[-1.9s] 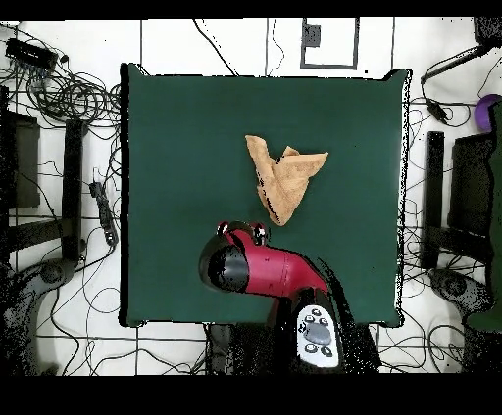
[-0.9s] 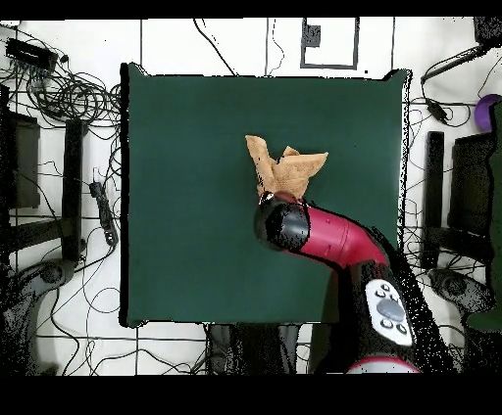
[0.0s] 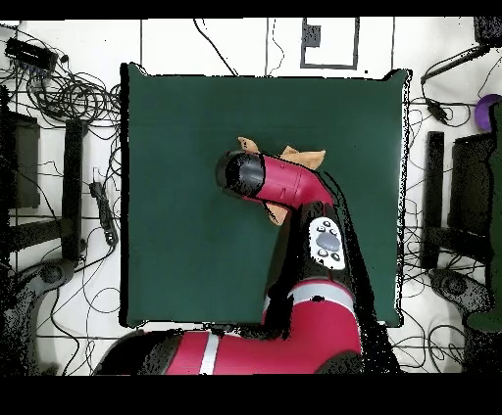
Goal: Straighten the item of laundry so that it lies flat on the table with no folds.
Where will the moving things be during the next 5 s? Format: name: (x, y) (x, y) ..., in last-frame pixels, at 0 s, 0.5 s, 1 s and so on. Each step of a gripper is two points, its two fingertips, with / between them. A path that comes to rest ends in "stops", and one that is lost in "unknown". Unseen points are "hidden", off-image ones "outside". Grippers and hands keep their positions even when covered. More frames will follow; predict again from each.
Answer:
tan towel: (280, 177) (280, 177) (280, 177) (280, 177) (280, 177) (273, 175) (251, 176) (244, 179) (241, 181) (222, 190) (207, 191)
robot gripper: (238, 168)/(256, 173) (245, 157)/(262, 161) (247, 152)/(263, 156) (252, 152)/(257, 154) (252, 153)/(257, 155) (237, 158)/(241, 160) (200, 170)/(204, 173) (190, 174)/(194, 177) (186, 176)/(191, 178) (161, 179)/(165, 180) (146, 159)/(151, 161)

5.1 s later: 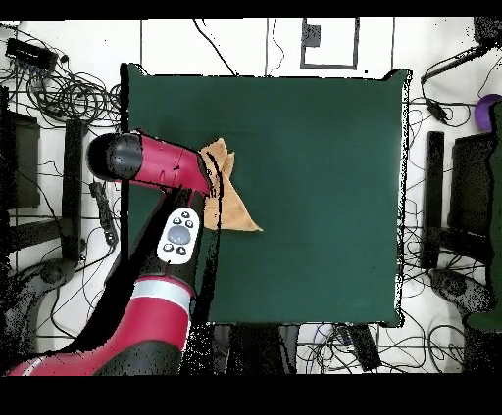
robot gripper: (144, 154)/(149, 156) (152, 148)/(157, 150) (163, 142)/(181, 146) (191, 135)/(208, 140) (226, 129)/(242, 135) (206, 146)/(220, 157) (192, 160)/(207, 170) (202, 164)/(218, 172) stops

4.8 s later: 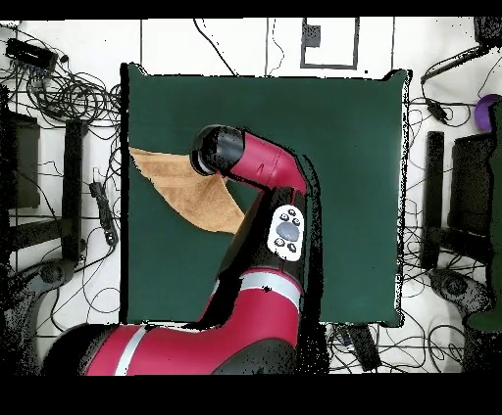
tan towel: (198, 186) (198, 186) (198, 186) (198, 186) (198, 186) (198, 186) (200, 185) (211, 183) (224, 181) (242, 180) (264, 182)
robot gripper: (204, 165)/(220, 174) (206, 165)/(222, 174) (209, 167)/(224, 176) (210, 166)/(225, 175) (211, 165)/(225, 174) (213, 166)/(218, 169) (218, 167)/(223, 170) (231, 169)/(236, 172) (251, 170)/(256, 173) (271, 171)/(276, 175) (294, 175)/(299, 179)

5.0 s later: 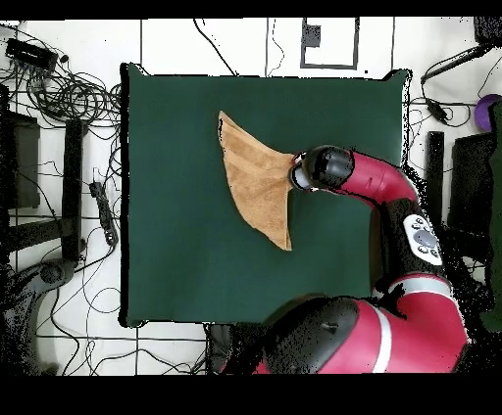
tan towel: (264, 182) (304, 188) (326, 189) (334, 189) (334, 189) (334, 189) (334, 189) (334, 189) (332, 189) (328, 189) (325, 188)
robot gripper: (294, 175)/(299, 179) (334, 182)/(339, 185) (357, 182)/(362, 185) (366, 177)/(376, 185) (357, 175)/(370, 186) (344, 176)/(358, 187) (348, 181)/(353, 184) (348, 181)/(352, 185) (344, 183)/(348, 187) (334, 186)/(339, 189) (321, 190)/(325, 193)

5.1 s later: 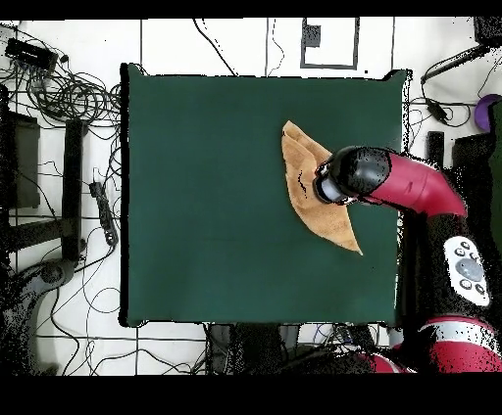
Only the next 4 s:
tan towel: (324, 188) (317, 188) (311, 188) (301, 190) (288, 197) (264, 201) (252, 203) stops
robot gripper: (317, 191)/(322, 194) (277, 203)/(282, 206) (249, 213)/(253, 216) (237, 219)/(242, 222) (212, 219)/(217, 222) (189, 219)/(194, 222) (177, 218)/(182, 222) (175, 217)/(184, 223) (173, 215)/(187, 225)

